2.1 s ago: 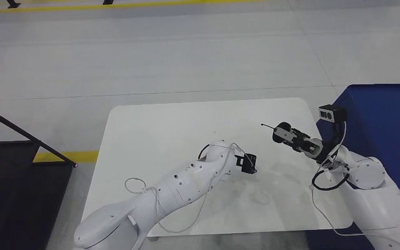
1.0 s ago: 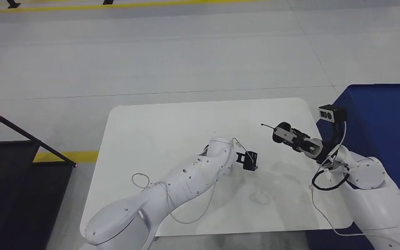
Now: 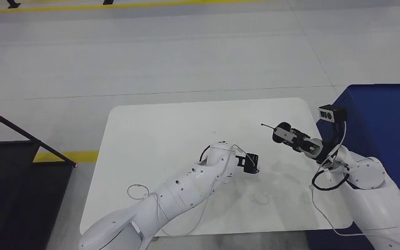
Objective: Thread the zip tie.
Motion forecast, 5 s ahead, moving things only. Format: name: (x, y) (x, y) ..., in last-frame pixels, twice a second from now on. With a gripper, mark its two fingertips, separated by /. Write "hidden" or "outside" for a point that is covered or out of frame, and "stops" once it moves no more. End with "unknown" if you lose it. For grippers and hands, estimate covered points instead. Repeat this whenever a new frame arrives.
black zip tie: (274, 129) (275, 127) (277, 124) (277, 131) (276, 139) (270, 143) (261, 147) (253, 151) stops
black zip tie: hidden hidden hidden hidden (233, 124) (234, 128) (234, 132) stops
robot's left gripper: (224, 162)/(224, 162) (233, 162)/(233, 162) (246, 160)/(247, 160) (247, 142)/(247, 143) (240, 129)/(240, 129) (231, 121)/(231, 122) (233, 133)/(234, 134) stops
robot's right gripper: (274, 130)/(274, 130) (274, 130)/(274, 130) (276, 126)/(276, 126) (288, 121)/(287, 120) (282, 129)/(282, 129) (280, 145)/(280, 145) (258, 153)/(258, 152) (253, 154)/(253, 153) stops

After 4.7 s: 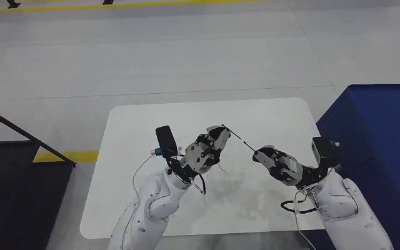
black zip tie: (232, 132) (235, 134) (235, 135) (235, 135) (237, 136) (238, 136) (237, 136) (236, 137) (236, 138) (238, 141) (234, 133)
robot's left gripper: (229, 129)/(230, 129) (233, 130)/(233, 130) (231, 128)/(231, 129) (232, 130)/(232, 131) (233, 131)/(233, 131) (236, 132)/(236, 133) (231, 129)/(231, 129) (234, 134)/(235, 135) (234, 133)/(234, 133) (238, 138)/(238, 139) (236, 136)/(236, 137)

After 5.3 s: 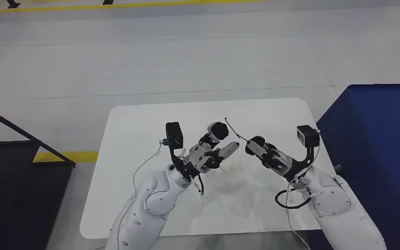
black zip tie: (249, 142) (248, 138) (249, 133) (246, 132) (244, 132) (243, 132) (243, 132) (248, 129) (253, 125) (257, 123) (259, 124)
black zip tie: (232, 128) (229, 124) (229, 120) (228, 118) (225, 119) (226, 119) (227, 118) (233, 124) (239, 129) (244, 135) (248, 141)
robot's left gripper: (225, 124)/(239, 146) (205, 114)/(228, 145) (200, 116)/(233, 153) (198, 118)/(237, 151) (201, 118)/(242, 146) (220, 122)/(238, 135) (227, 126)/(235, 132) (231, 130)/(231, 131) (233, 136)/(234, 137) (242, 149)/(243, 150) (245, 151)/(245, 152)
robot's right gripper: (247, 142)/(247, 142) (246, 138)/(246, 138) (248, 134)/(248, 134) (247, 132)/(247, 132) (243, 133)/(243, 133) (243, 133)/(243, 133) (243, 133)/(243, 133) (243, 133)/(243, 133) (248, 128)/(248, 128) (257, 122)/(256, 122) (260, 122)/(260, 122)

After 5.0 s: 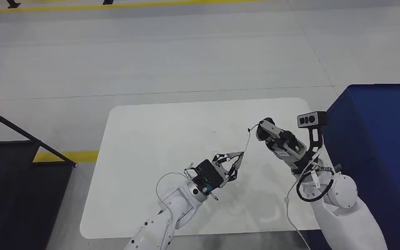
black zip tie: (259, 124) (268, 119) (258, 129) (250, 132) (251, 124) (226, 152) (224, 157) stops
black zip tie: (248, 141) (260, 124) (251, 135) (243, 139) (245, 130) (225, 158) (222, 165) stops
robot's left gripper: (245, 151)/(245, 152) (219, 130)/(249, 161) (182, 109)/(221, 146) (163, 107)/(204, 136) stops
robot's right gripper: (260, 122)/(260, 122) (270, 117)/(270, 117) (270, 117)/(270, 118) (226, 170)/(226, 170) (256, 108)/(255, 108) (218, 156)/(218, 156) (223, 148)/(226, 156) (239, 138)/(238, 136) (254, 148)/(250, 135) (262, 159)/(252, 132) (262, 159)/(252, 132)

